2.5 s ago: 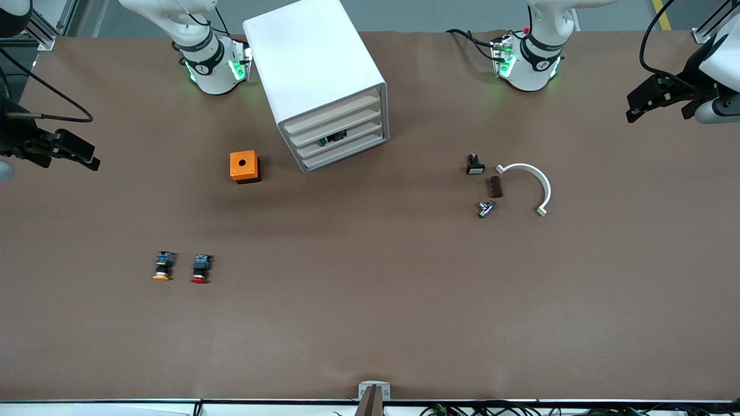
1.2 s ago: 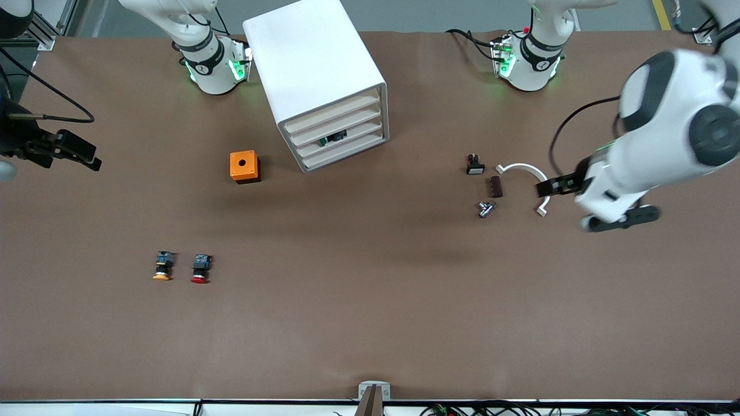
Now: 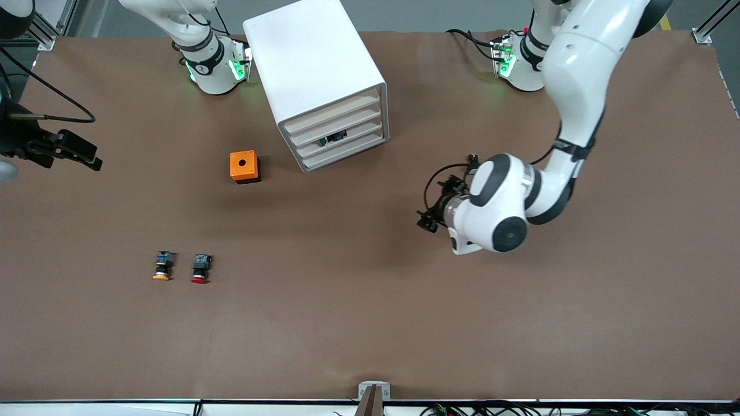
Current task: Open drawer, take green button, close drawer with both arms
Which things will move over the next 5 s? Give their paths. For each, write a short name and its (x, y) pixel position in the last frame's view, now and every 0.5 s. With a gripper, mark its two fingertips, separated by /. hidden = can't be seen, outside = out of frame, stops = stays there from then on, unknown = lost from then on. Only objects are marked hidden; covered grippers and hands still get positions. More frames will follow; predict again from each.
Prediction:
white drawer: (328, 113) (328, 113) (328, 113) (328, 113) (329, 114) (332, 121) (346, 152) (352, 164) stops
green push button: (334, 138) (334, 138) (334, 138) (334, 138) (335, 138) (339, 148) (356, 182) (361, 196) stops
robot's left gripper: (418, 212)/(436, 185) (383, 200)/(389, 171) (365, 171)/(367, 145) (359, 144)/(358, 129) (357, 132)/(357, 125) (363, 145)/(362, 142) (382, 182)/(381, 177) (387, 200)/(386, 181) (404, 224)/(403, 197) (447, 248)/(444, 217) (469, 248)/(468, 214)
robot's right gripper: (54, 164)/(99, 166) (55, 164)/(99, 166) (55, 164)/(99, 166) (54, 165)/(99, 167) (56, 166)/(100, 168) (85, 163)/(127, 169) (179, 176)/(215, 192) (270, 175)/(297, 198) (331, 182)/(350, 207) (349, 179)/(366, 203) (356, 179)/(372, 202)

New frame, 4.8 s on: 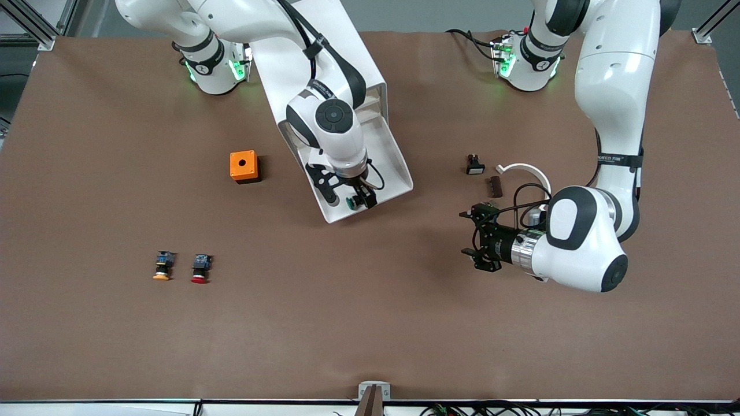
white drawer: (353, 165) (353, 165) (353, 165) (353, 165) (353, 165) (353, 165) (353, 165) (352, 164) (348, 156) (335, 128) (330, 118)
green push button: (361, 198) (356, 201) (349, 206) (300, 231) (235, 260) (224, 273) (232, 276) stops
robot's left gripper: (463, 249)/(461, 215) (461, 249)/(461, 214) (446, 250)/(452, 215) (426, 253)/(440, 222) (408, 247)/(432, 225) (403, 243)/(431, 230) (389, 234)/(417, 224) (381, 224)/(409, 214) (366, 203)/(394, 193) (346, 177)/(373, 168) (337, 161)/(364, 154)
robot's right gripper: (351, 179)/(368, 203) (361, 184)/(371, 198) (353, 196)/(361, 206) (302, 216)/(314, 224) (229, 246)/(243, 250) (220, 266)/(234, 267) (227, 268)/(240, 270) (230, 264)/(243, 266) (213, 270)/(237, 274) (173, 267)/(205, 273) (121, 238)/(157, 242)

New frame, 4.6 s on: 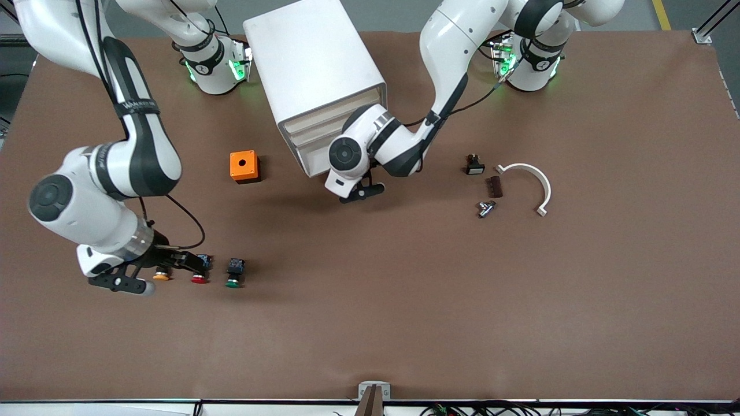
robot's left gripper: (343, 173)/(370, 165) (336, 160)/(364, 153) (346, 181)/(374, 171) (421, 242)/(450, 223) (486, 251)/(517, 227) (551, 234)/(588, 213) (593, 205)/(636, 189) (621, 170)/(670, 160) (630, 137)/(679, 130) (619, 126)/(668, 120) (618, 125)/(667, 119)
robot's right gripper: (167, 265)/(200, 271) (110, 230)/(147, 235) (68, 178)/(111, 183) (68, 161)/(111, 165) (58, 160)/(104, 165) (50, 160)/(95, 166) (54, 160)/(100, 165) (56, 160)/(102, 165) (57, 160)/(104, 165) (51, 160)/(99, 164) (50, 160)/(97, 164)

